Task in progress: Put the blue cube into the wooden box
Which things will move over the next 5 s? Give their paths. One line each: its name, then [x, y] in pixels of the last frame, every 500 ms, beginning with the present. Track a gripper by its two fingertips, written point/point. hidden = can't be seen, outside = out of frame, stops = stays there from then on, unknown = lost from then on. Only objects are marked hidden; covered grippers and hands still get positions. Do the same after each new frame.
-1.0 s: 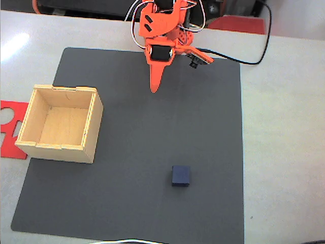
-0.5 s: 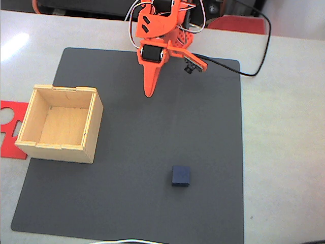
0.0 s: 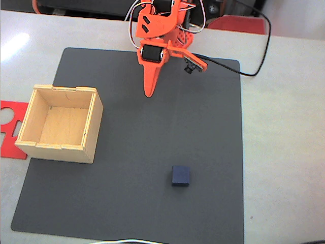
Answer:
dark blue cube: [181, 176] [181, 176] [181, 176] [181, 176] [181, 176] [181, 176] [181, 176] [166, 169] [85, 135] [51, 105] [48, 106]
gripper: [149, 97]/[149, 97] [153, 100]/[151, 102] [139, 107]/[137, 116] [143, 142]/[147, 161] [173, 158]/[182, 178] [173, 163]/[181, 184] [178, 173]/[183, 186] [167, 171]/[169, 181] [84, 131]/[79, 140] [53, 102]/[44, 109] [50, 101]/[41, 109]

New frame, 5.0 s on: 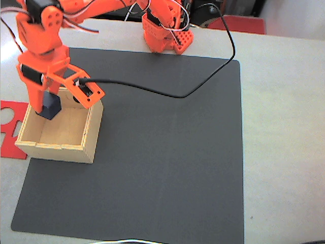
dark blue cube: [48, 106] [55, 112] [61, 118] [61, 118] [61, 123] [63, 127] stops
gripper: [50, 101]/[41, 109] [62, 115]/[55, 123] [65, 117]/[59, 126] [62, 112]/[55, 122] [63, 120]/[56, 130] [62, 121]/[51, 136] [41, 100]/[37, 103] outside [147, 15]/[147, 15] [157, 71]/[157, 71] [157, 91]/[157, 91]

